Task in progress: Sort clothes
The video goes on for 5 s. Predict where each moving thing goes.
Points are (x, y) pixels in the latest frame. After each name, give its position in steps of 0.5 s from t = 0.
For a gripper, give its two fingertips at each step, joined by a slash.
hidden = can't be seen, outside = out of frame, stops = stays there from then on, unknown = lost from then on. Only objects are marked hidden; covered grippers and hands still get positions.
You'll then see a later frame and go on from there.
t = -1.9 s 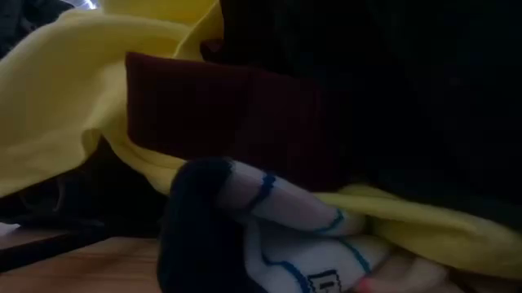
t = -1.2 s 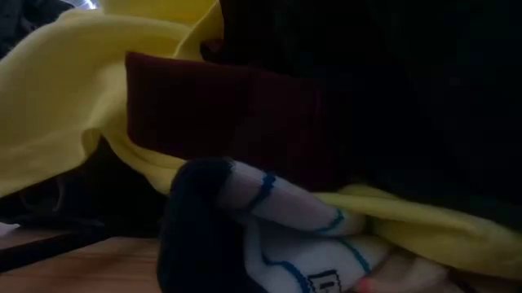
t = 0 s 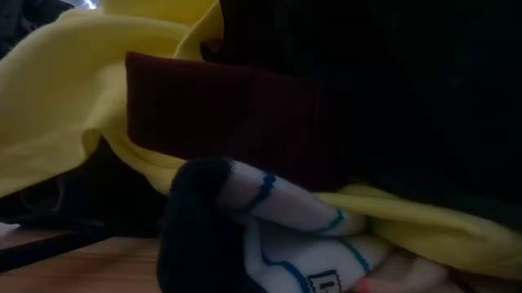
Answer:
yellow garment: (167, 118) (167, 118) (167, 118) (167, 118) (167, 118) (167, 118) (167, 118) (167, 118) (185, 118) (276, 115) (316, 73)
maroon garment: (241, 114) (241, 114) (241, 114) (241, 114) (241, 114) (241, 114) (241, 114) (241, 114) (252, 107) (311, 73) (356, 84)
blue-striped white sock with logo: (265, 232) (265, 232) (265, 232) (265, 232) (265, 232) (265, 232) (265, 232) (265, 232) (265, 231) (265, 225) (265, 221)

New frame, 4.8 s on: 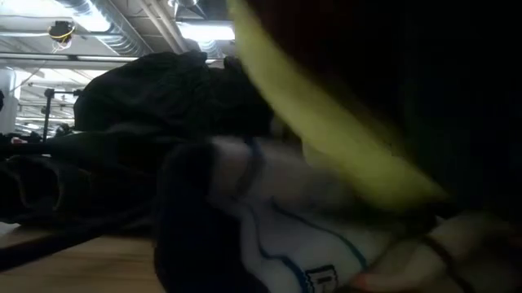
yellow garment: (330, 114) (295, 11) (297, 10) (304, 13) (303, 16) (292, 18) hidden hidden hidden hidden hidden
maroon garment: (347, 53) (371, 130) stops

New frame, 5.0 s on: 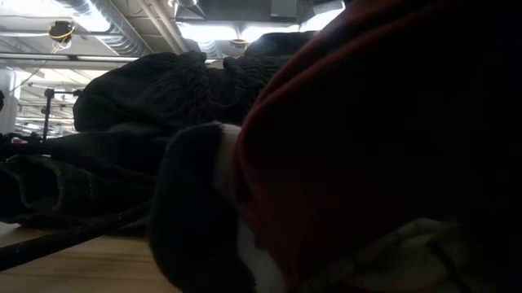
maroon garment: (371, 130) (371, 130) (371, 130) (371, 132) (371, 141) (344, 106) (310, 61) (276, 16) hidden hidden hidden
blue-striped white sock with logo: (265, 212) (265, 212) (265, 212) (265, 212) (265, 214) (269, 212) (273, 209) (278, 206) stops

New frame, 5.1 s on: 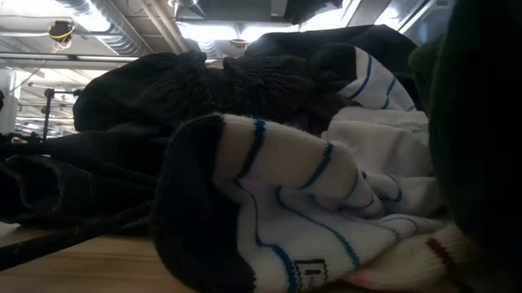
blue-striped white sock: (369, 106) (369, 106) (369, 106) (369, 106) (369, 106) (352, 82) (328, 50) hidden hidden hidden hidden

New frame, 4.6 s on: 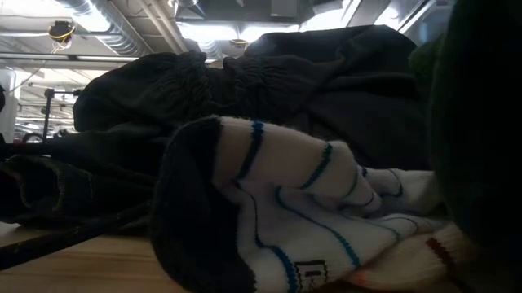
black robot gripper: outside outside outside outside outside outside outside outside (310, 28)/(326, 28) (313, 42)/(333, 42) outside

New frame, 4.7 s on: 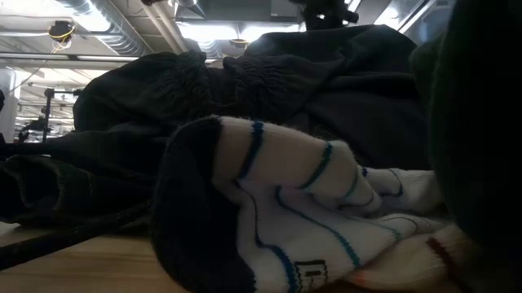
blue-striped white sock with logo: (279, 205) (279, 205) (279, 205) (279, 205) (279, 208) (282, 222) (297, 232) (325, 145) (342, 48) (307, 11) (304, 16)
black robot gripper: (312, 42)/(333, 42) outside outside (281, 70)/(304, 64) (263, 164)/(307, 168) (270, 188)/(314, 194) (307, 211)/(332, 220) outside outside outside outside

